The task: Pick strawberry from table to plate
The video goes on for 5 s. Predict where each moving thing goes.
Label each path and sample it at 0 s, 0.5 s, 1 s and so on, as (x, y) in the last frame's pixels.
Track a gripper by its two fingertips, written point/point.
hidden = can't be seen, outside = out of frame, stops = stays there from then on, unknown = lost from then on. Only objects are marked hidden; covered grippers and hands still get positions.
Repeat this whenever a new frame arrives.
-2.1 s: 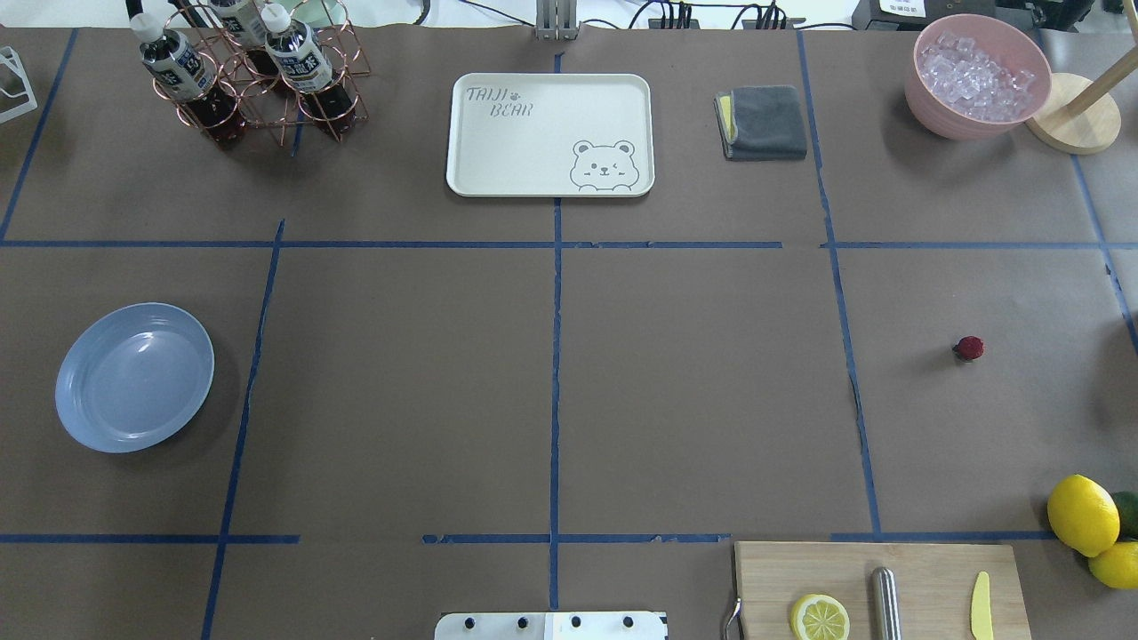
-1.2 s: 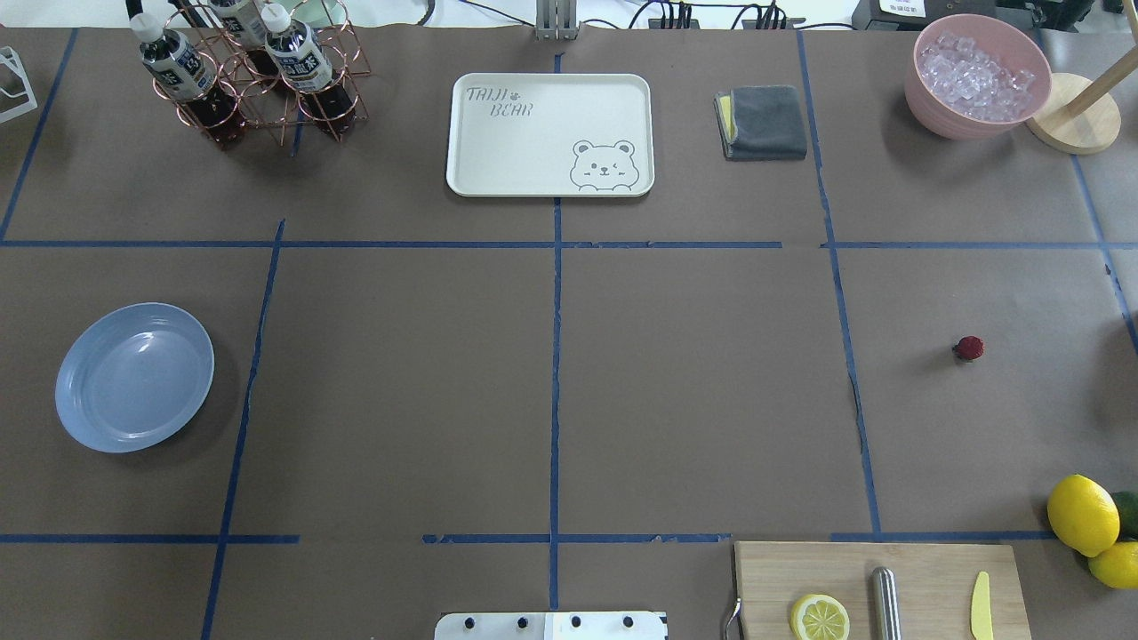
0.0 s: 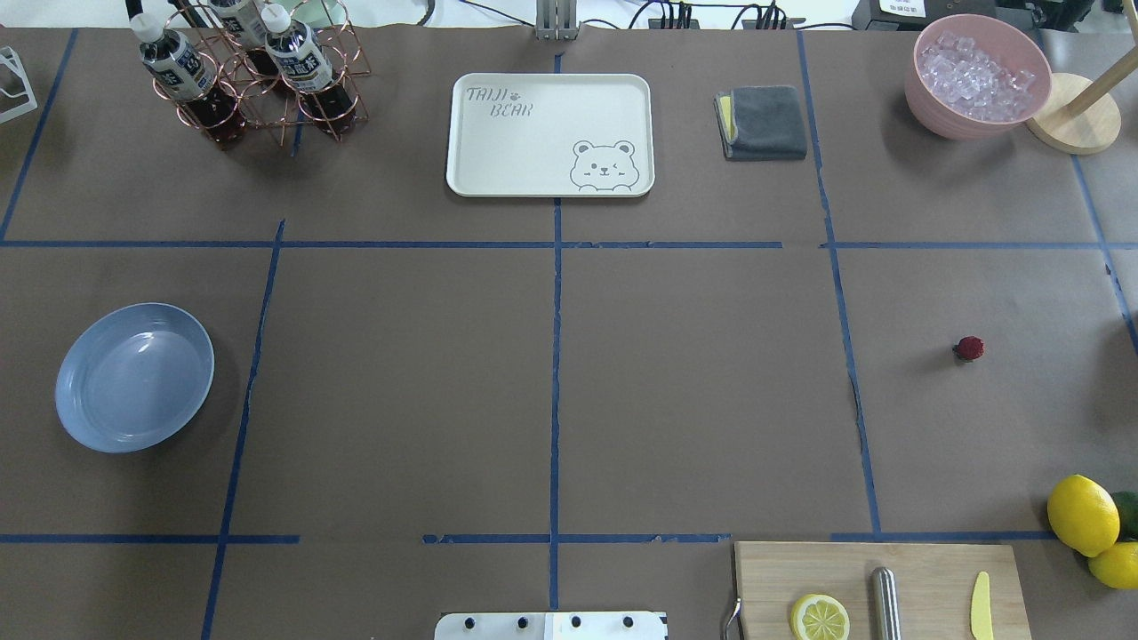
blue plate: (135, 377) (135, 377) (135, 377) (135, 377) (157, 370) (275, 331) (462, 343) (542, 367) (558, 378) stops
robot's left gripper: outside (7, 336)/(52, 354) (50, 353)/(93, 368) (70, 355)/(105, 367) (91, 361)/(96, 363) (184, 324)/(186, 324) (396, 345)/(399, 344) (481, 374)/(484, 374) (488, 385)/(492, 384) (472, 384)/(515, 378) (470, 371)/(519, 365)
robot's right gripper: outside outside outside outside outside outside outside outside outside (1111, 331)/outside (1005, 351)/(1065, 341)

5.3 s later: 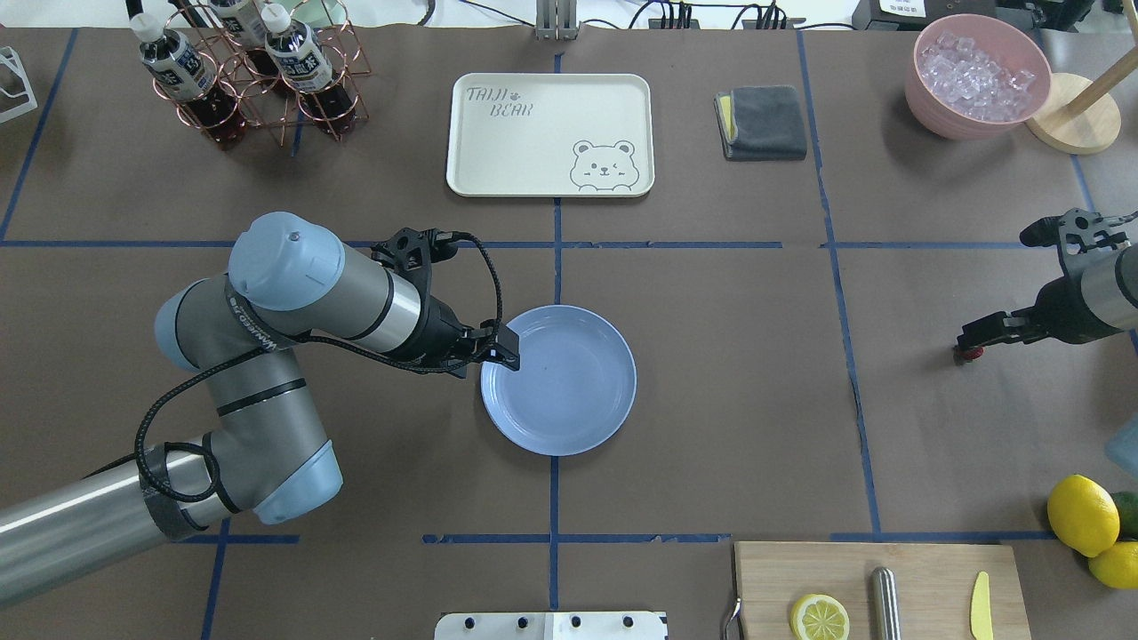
red strawberry: (969, 348) (969, 348) (969, 348) (969, 348) hidden (898, 340) (753, 362) hidden hidden hidden hidden
robot's left gripper: (469, 370)/(517, 363) (468, 370)/(517, 363) (467, 371)/(516, 364) (466, 368)/(515, 360) (466, 367)/(515, 359) (460, 366)/(509, 358) (389, 342)/(437, 337) (295, 327)/(342, 328) (223, 307)/(269, 313) (214, 304)/(261, 310) (214, 304)/(261, 310)
robot's right gripper: (963, 346)/(1022, 338) (945, 348)/(1000, 344) (938, 353)/(992, 349) (932, 353)/(982, 349) (944, 352)/(964, 350) (905, 341)/(926, 342) (729, 352)/(751, 358) (587, 378)/(610, 387) (545, 376)/(567, 384) stops

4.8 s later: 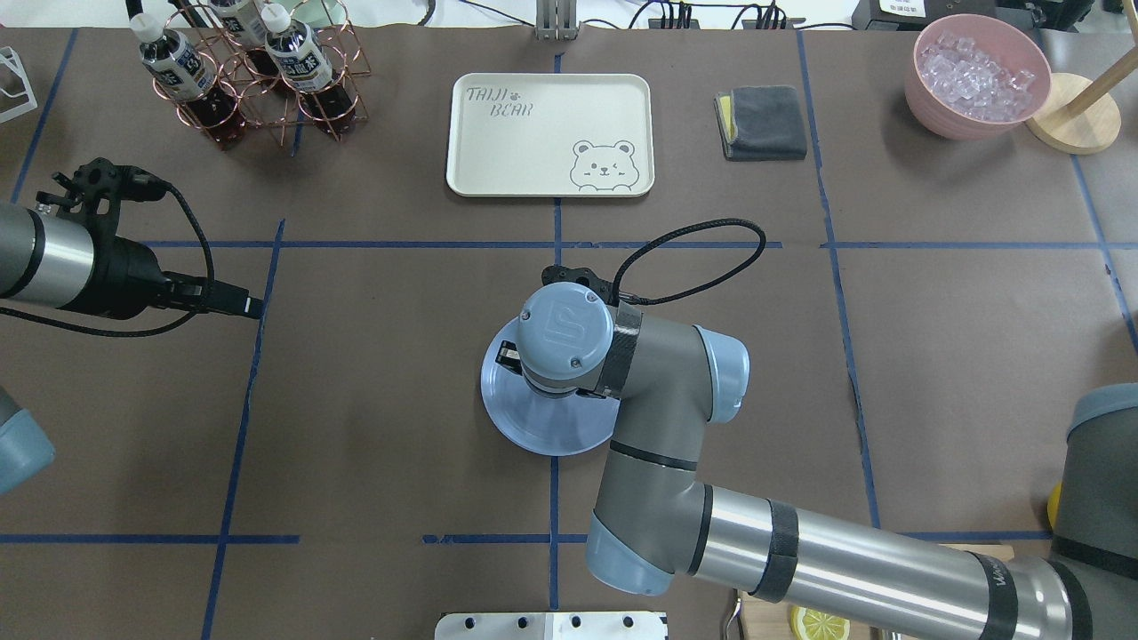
robot's left gripper: (214, 304)/(261, 310) (215, 304)/(261, 310) (214, 304)/(261, 310) (212, 305)/(259, 311) (141, 297)/(186, 314) outside outside outside outside outside outside
robot's right gripper: (540, 377)/(561, 384) (544, 378)/(566, 385) (544, 378)/(566, 385) (529, 365)/(588, 385) (615, 323)/(684, 346) (852, 288)/(927, 297) (1093, 272)/outside outside outside outside outside

